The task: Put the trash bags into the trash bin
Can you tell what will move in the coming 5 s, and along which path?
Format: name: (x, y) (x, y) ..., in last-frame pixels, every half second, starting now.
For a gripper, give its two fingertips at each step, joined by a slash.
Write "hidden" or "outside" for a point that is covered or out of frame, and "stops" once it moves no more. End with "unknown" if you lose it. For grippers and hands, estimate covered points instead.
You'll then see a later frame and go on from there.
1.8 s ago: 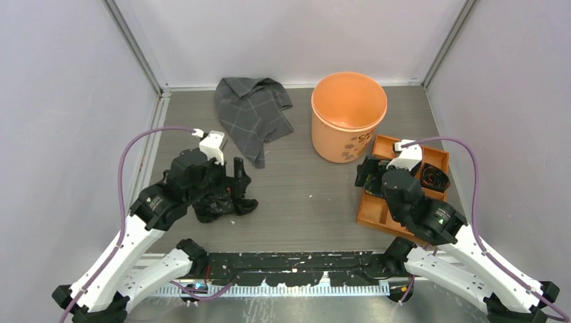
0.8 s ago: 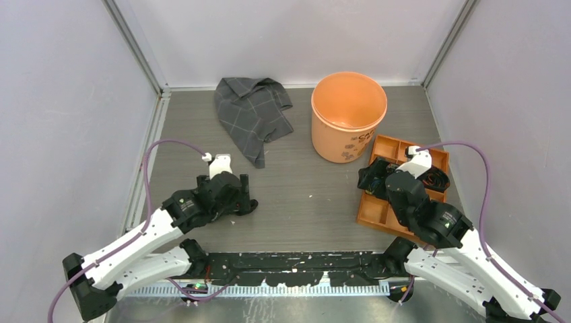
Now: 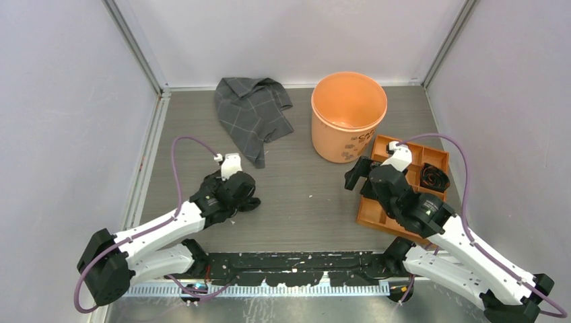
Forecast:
black trash bag: (228, 193) (267, 194) (296, 197) (301, 202) (302, 195) (311, 196) (308, 203) (301, 211) (299, 213) (298, 213) (294, 211)
robot's left gripper: (239, 190)/(239, 190) (278, 189)/(278, 189) (293, 197)/(293, 197) (297, 203)/(297, 203) (284, 198)/(285, 198) (277, 176)/(291, 179) (273, 201)/(288, 200) (265, 209)/(280, 204) (271, 213)/(281, 211) (281, 210)/(281, 210) (277, 202)/(278, 202)
robot's right gripper: (347, 175)/(373, 182) (330, 183)/(355, 188) (316, 193)/(335, 198) (314, 189)/(326, 193) (330, 185)/(330, 185) (341, 179)/(341, 179) (311, 202)/(311, 202) (292, 219)/(292, 219) (286, 216)/(286, 216) (279, 216)/(283, 214) (293, 206)/(316, 198)

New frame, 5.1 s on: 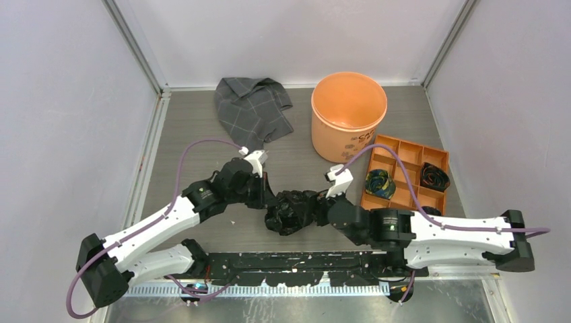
black trash bag: (294, 211) (286, 209) (298, 191) (312, 177) (316, 171) (313, 171) (317, 173) (321, 175) (323, 176) (329, 178) (334, 181)
robot's left gripper: (277, 202)/(278, 202) (280, 194)/(280, 194) (271, 168)/(274, 168) (267, 155)/(284, 155) (273, 188)/(288, 185) (279, 178)/(292, 174) (284, 170)/(292, 166) (288, 177)/(297, 173) (291, 176)/(299, 172) (296, 169)/(305, 164) (305, 173)/(314, 168)
robot's right gripper: (295, 205)/(317, 197) (301, 212)/(316, 204) (316, 170)/(317, 170) (325, 148)/(325, 148) (318, 147)/(318, 147) (320, 148)/(320, 148) (326, 151)/(326, 151) (328, 151)/(328, 151) (332, 152)/(332, 152) (347, 156)/(347, 156) (348, 159)/(348, 159)

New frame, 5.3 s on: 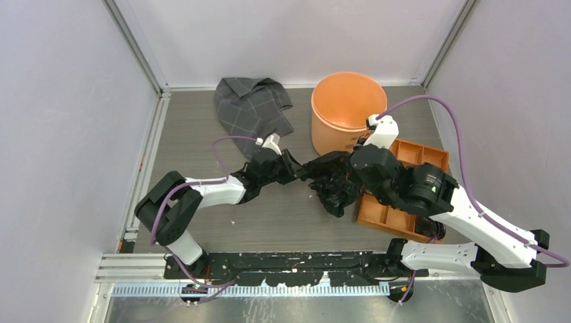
black trash bag: (334, 181) (310, 170) (280, 161) (271, 158) (271, 114) (265, 179) (259, 195) (262, 194) (266, 191) (279, 183) (300, 178)
robot's left gripper: (303, 172)/(307, 169) (270, 144)/(270, 144) (246, 182)/(247, 183) (256, 80)/(256, 80) (234, 135)/(235, 135) (228, 150)/(229, 150) (248, 144)/(248, 144) (254, 143)/(254, 143) (253, 141)/(254, 141) (238, 142)/(257, 145) (252, 200)/(267, 201)
robot's right gripper: (348, 159)/(348, 159) (355, 168)/(356, 168) (320, 182)/(320, 182) (296, 68)/(296, 68) (294, 149)/(294, 149) (303, 161)/(304, 161) (301, 182)/(323, 171) (279, 188)/(300, 173) (281, 176)/(282, 175) (293, 143)/(293, 143) (295, 136)/(295, 135)

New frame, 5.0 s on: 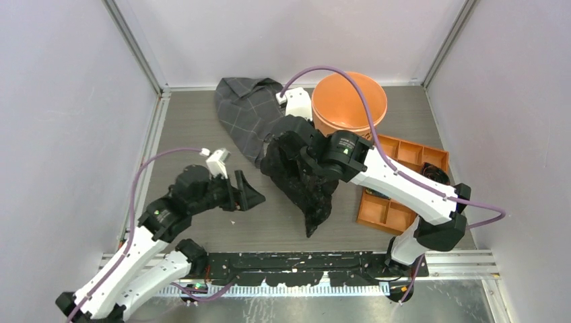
black trash bag: (300, 178) (297, 169) (282, 170) (272, 176) (270, 172) (263, 133) (270, 62) (256, 37) (240, 155) (246, 162) (252, 161)
robot's left gripper: (249, 196)/(264, 197) (275, 207)/(292, 210) (280, 202)/(299, 203) (271, 195)/(280, 194) (237, 174)/(238, 174) (231, 96)/(232, 96) outside (225, 87)/(226, 87) (200, 108)/(201, 108) (221, 115)/(222, 115) (228, 102)/(229, 102)
robot's right gripper: (294, 136)/(294, 136) (289, 130)/(289, 130) (284, 125)/(284, 125) (289, 131)/(289, 131) (316, 149)/(316, 148) (293, 89)/(294, 89) (310, 35)/(310, 35) (260, 85)/(260, 85) (274, 117)/(274, 116) (286, 134)/(287, 134) (274, 145)/(298, 133)

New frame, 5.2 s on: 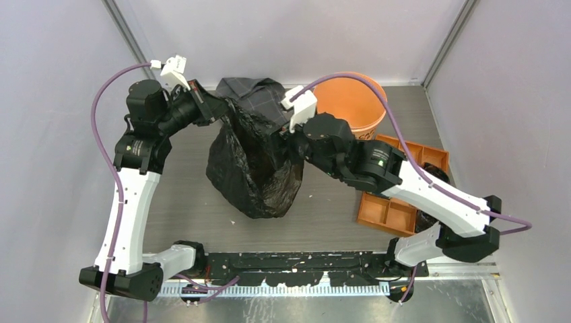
black trash bag: (253, 161) (241, 163) (240, 166) (240, 167) (246, 159) (249, 159) (251, 158) (253, 161) stops
robot's left gripper: (231, 103)/(231, 103) (235, 105)/(236, 104) (229, 123)/(247, 119) (216, 160)/(238, 157) (223, 171)/(244, 170) (245, 184)/(269, 191) (240, 180)/(264, 185) (251, 186)/(277, 192) (248, 180)/(255, 181) (244, 148)/(245, 148) (230, 135)/(230, 134)
robot's right gripper: (266, 145)/(291, 130) (251, 143)/(269, 130) (272, 117)/(272, 117) (269, 111)/(269, 111) (273, 99)/(274, 99) (276, 97)/(276, 97) (281, 105)/(281, 105) (285, 102)/(285, 102) (289, 110)/(289, 110) (295, 119)/(308, 117) (290, 125)/(322, 118)

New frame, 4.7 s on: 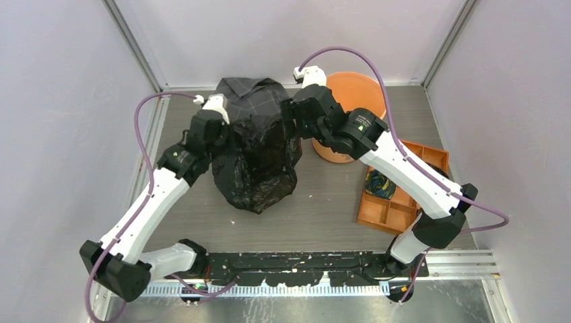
black trash bag: (256, 163) (253, 165) (250, 167) (247, 168) (236, 162) (223, 158) (210, 151) (206, 140) (216, 126) (239, 120) (276, 123)
orange trash bin: (348, 117) (348, 117) (348, 117) (348, 117) (338, 126) (319, 139) (303, 151) stops
robot's left gripper: (239, 140)/(239, 140) (217, 130)/(218, 130) (213, 129)/(214, 129) (213, 129)/(213, 129) (205, 118)/(206, 117) (199, 108)/(199, 107) (194, 97)/(195, 97) (189, 78)/(190, 78) (196, 62)/(197, 61) (210, 55)/(210, 55) (241, 58)/(241, 59)
robot's right gripper: (287, 125)/(314, 118) (302, 117)/(335, 111) (309, 114)/(338, 109) (311, 119)/(322, 116) (304, 125)/(307, 124) (285, 139)/(287, 138) (268, 151)/(276, 147) (244, 158)/(269, 139) (233, 156)/(249, 144) (273, 118)/(273, 118) (327, 102)/(327, 101)

